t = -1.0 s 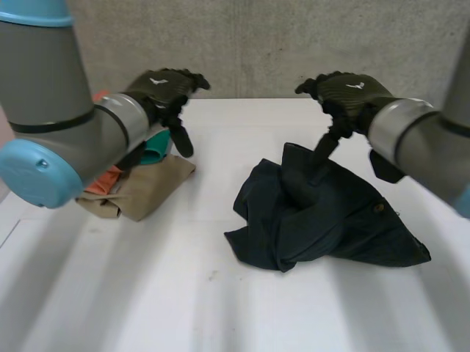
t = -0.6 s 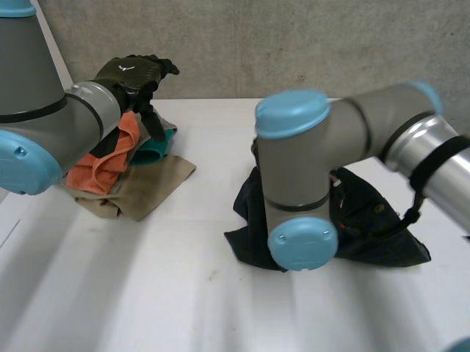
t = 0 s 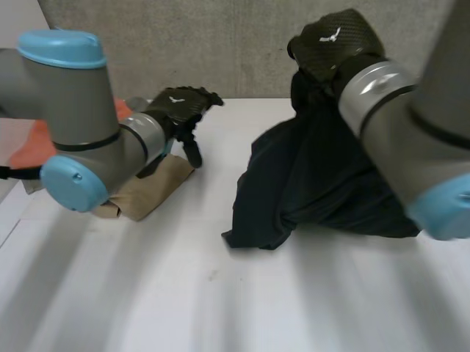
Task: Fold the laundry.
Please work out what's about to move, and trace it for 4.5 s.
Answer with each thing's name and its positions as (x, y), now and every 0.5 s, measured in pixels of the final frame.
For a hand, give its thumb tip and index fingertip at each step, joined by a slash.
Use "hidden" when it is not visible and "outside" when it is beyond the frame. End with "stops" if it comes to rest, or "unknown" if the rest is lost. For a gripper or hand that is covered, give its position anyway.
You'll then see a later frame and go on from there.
dark navy shorts: (320, 182) (316, 180) (253, 53) (254, 181) (248, 188) (245, 187) (237, 184) (233, 185) (237, 197) (237, 197)
left robot hand: (197, 164)/(222, 103) (220, 153)/(236, 121) outside (205, 214)/(221, 160) (174, 248)/(190, 187) (170, 225)/(180, 206) (167, 141)/(175, 122) (163, 78)/(169, 51) (155, 128)/(161, 62) (144, 260)/(172, 187)
right robot hand: (308, 95)/(297, 76) (312, 77)/(301, 61) outside (323, 210)/(311, 159) (341, 218)/(321, 181) (323, 211)/(316, 192) (325, 146)/(318, 128) (321, 95)/(317, 66) (307, 126)/(303, 55) (335, 239)/(305, 184)

